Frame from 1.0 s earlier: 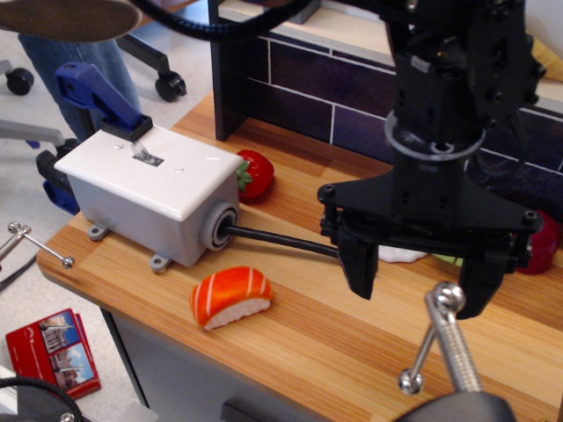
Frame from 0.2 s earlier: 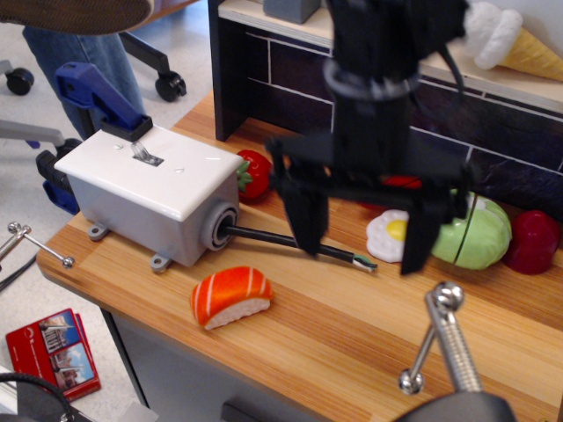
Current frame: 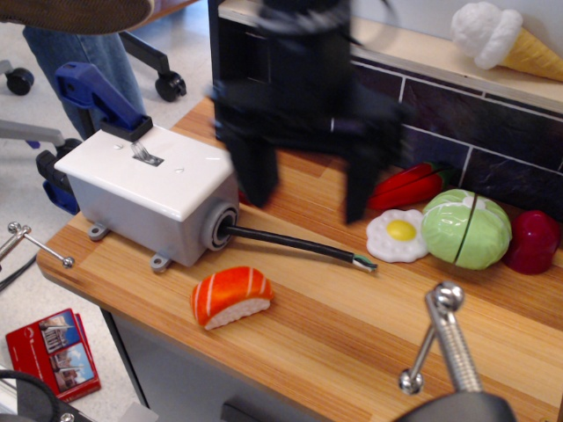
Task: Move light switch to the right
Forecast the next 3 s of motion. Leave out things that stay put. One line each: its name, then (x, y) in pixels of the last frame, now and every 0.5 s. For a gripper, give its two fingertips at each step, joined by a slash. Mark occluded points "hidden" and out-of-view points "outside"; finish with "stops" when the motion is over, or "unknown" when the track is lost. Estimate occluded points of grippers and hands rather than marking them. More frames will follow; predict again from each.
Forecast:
light switch toggle: (141, 151) (141, 151) (141, 151) (141, 151) (141, 151) (141, 151) (152, 154)
black robot gripper: (259, 207)/(352, 222) (156, 158)/(230, 175) (112, 149)/(173, 167) (107, 154)/(163, 171) (106, 160)/(157, 178) (118, 161)/(168, 179) (142, 162)/(193, 181)

